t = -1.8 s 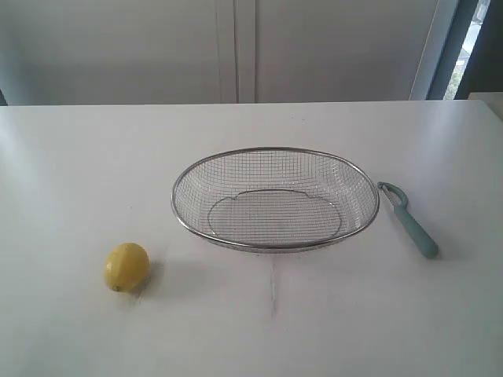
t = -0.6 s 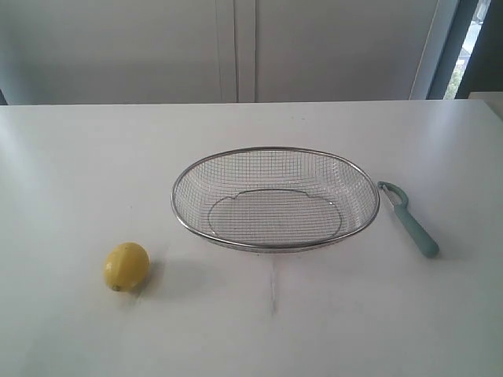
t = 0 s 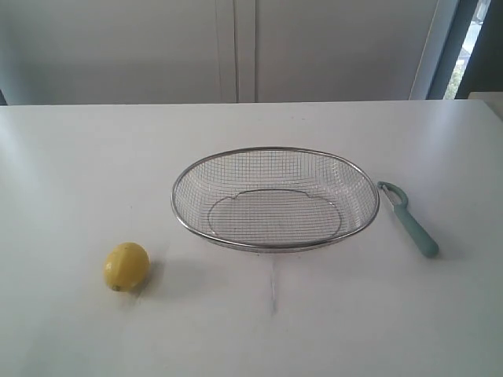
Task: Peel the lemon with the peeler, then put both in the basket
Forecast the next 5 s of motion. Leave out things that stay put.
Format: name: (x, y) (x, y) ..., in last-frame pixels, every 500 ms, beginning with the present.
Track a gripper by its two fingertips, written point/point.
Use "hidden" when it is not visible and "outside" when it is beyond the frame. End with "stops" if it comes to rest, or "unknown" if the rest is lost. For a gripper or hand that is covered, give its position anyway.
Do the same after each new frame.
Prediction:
teal peeler: (409, 220) (409, 220) (409, 220) (409, 220) (409, 220) (409, 220) (409, 220) (409, 220) (409, 220) (411, 214) (412, 209)
robot's right gripper: outside outside outside (481, 168)/(481, 168) (460, 197)/(461, 197) (408, 213)/(443, 199) (400, 226)/(433, 211) (398, 238)/(430, 223) (400, 238)/(427, 226) (406, 236)/(421, 229) (408, 226)/(423, 219)

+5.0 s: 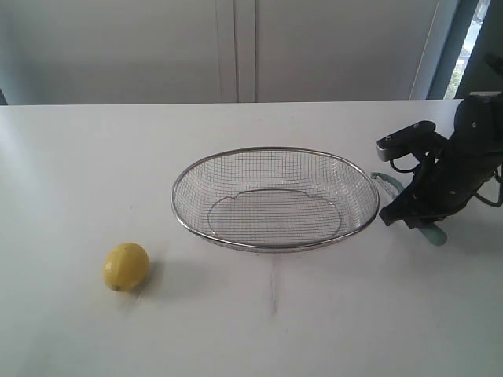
teal peeler: (412, 209) (429, 158) (445, 114) (427, 105) (412, 148) (412, 174) (413, 170) (412, 165) (417, 140) (419, 133) (420, 130)
robot's left gripper: outside outside outside outside outside outside outside outside (22, 190)/(26, 190) (38, 187)/(42, 187) (63, 203)/(66, 204)
robot's right gripper: (408, 226)/(423, 219) (419, 175)/(436, 168) (433, 132)/(454, 128) (424, 117)/(446, 114) (400, 186)/(420, 182) (404, 193)/(424, 189) (403, 192)/(423, 189) (403, 190)/(422, 187) (407, 161)/(428, 159) (408, 156)/(429, 154) (409, 153)/(430, 151)

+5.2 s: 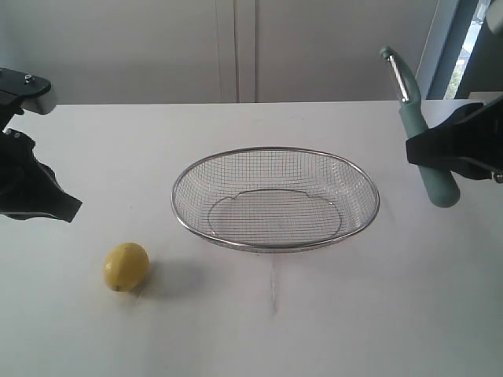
yellow lemon: (127, 267) (127, 267) (127, 267) (127, 267) (127, 267) (127, 267) (127, 267) (127, 268) (129, 256) (127, 174) (42, 141)
teal peeler: (420, 128) (420, 128) (420, 128) (420, 128) (420, 129) (420, 130) (420, 133) (420, 134) (420, 133) (423, 130) (409, 140)
robot's left gripper: (65, 211)/(68, 212) (43, 207)/(91, 212) (34, 205)/(108, 212) (66, 231)/(137, 227) (86, 253)/(152, 254) (95, 267)/(159, 265) (104, 264)/(164, 263) (113, 272)/(167, 274) (124, 265)/(166, 267) (129, 168)/(157, 195) (68, 116)/(78, 196)
robot's right gripper: (409, 152)/(430, 151) (409, 152)/(430, 151) (409, 152)/(430, 151) (409, 152)/(430, 151) (409, 152)/(430, 151) (409, 154)/(430, 152) (408, 156)/(429, 155) (408, 157)/(429, 155) (408, 157)/(429, 156) (411, 154)/(433, 152) (401, 162)/(421, 160)

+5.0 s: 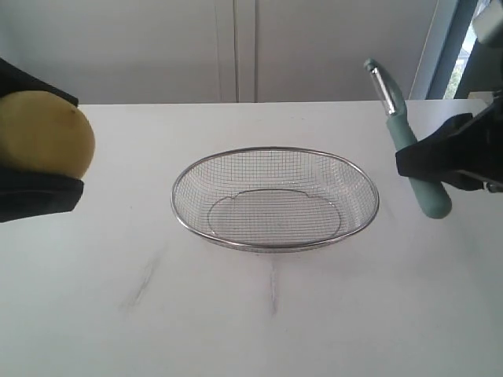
yellow lemon: (42, 141) (86, 137) (126, 143) (135, 146) (135, 148) (136, 150) (134, 153) (134, 156) (145, 162) (149, 170) (149, 169)
teal peeler: (409, 140) (317, 194) (257, 228) (233, 234) (219, 232) (204, 230) (204, 228) (203, 227) (192, 233) (192, 236) (196, 227)
robot's left gripper: (68, 116)/(78, 196) (103, 116)/(121, 178) (145, 132)/(167, 175) (146, 132)/(169, 174) (147, 136)/(168, 179) (147, 137)/(168, 180) (139, 150)/(163, 191) (140, 139)/(166, 178) (150, 152)/(178, 186) (154, 159)/(182, 190) (154, 157)/(182, 188)
robot's right gripper: (401, 162)/(421, 160) (317, 213)/(330, 212) (254, 261)/(266, 256) (216, 246)/(231, 245) (204, 256)/(219, 255) (194, 256)/(210, 255) (194, 255)/(210, 254) (194, 246)/(211, 247) (180, 254)/(197, 254) (180, 252)/(197, 252) (182, 249)/(199, 250)

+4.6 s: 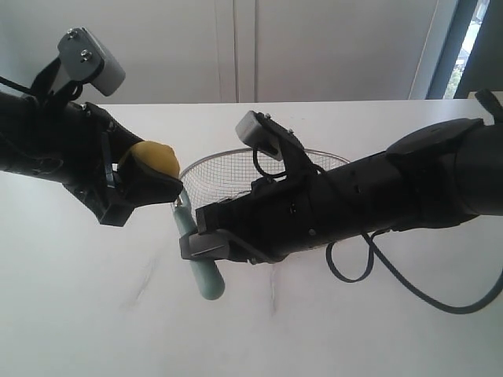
yellow lemon: (149, 170) (149, 169) (149, 168) (149, 168) (149, 169) (147, 163) (145, 156) (149, 158) (154, 163) (155, 167) (156, 169)
teal peeler: (192, 236) (197, 225) (203, 209) (223, 176) (274, 178) (268, 227) (211, 240) (190, 240) (186, 240) (193, 236) (200, 214)
robot's left gripper: (154, 159)/(182, 190) (154, 157)/(182, 188) (154, 157)/(182, 188) (154, 157)/(182, 188) (154, 159)/(182, 191) (148, 144)/(177, 178) (148, 143)/(177, 177) (151, 144)/(180, 177) (157, 154)/(184, 186) (158, 158)/(185, 190) (159, 159)/(186, 191)
robot's right gripper: (180, 251)/(197, 252) (183, 249)/(200, 250) (189, 232)/(206, 232) (205, 201)/(223, 199) (271, 194)/(290, 191) (274, 249)/(293, 248) (193, 262)/(209, 264) (178, 257)/(193, 259) (174, 259)/(190, 261) (181, 254)/(196, 256) (187, 236)/(203, 238)

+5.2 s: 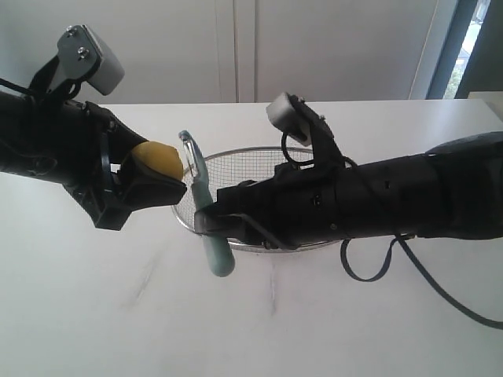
teal peeler: (207, 204) (292, 155) (338, 156) (319, 217) (271, 220) (224, 224) (200, 215) (211, 187) (250, 165) (314, 157) (336, 174)
robot's right gripper: (193, 228)/(210, 230) (220, 153)/(238, 151) (379, 168)/(403, 163) (287, 248)/(305, 245) (193, 265)/(210, 262) (181, 256)/(199, 254) (195, 238)/(213, 235) (202, 215)/(221, 212) (233, 178)/(253, 173) (325, 179)/(345, 166) (352, 189)/(372, 182)

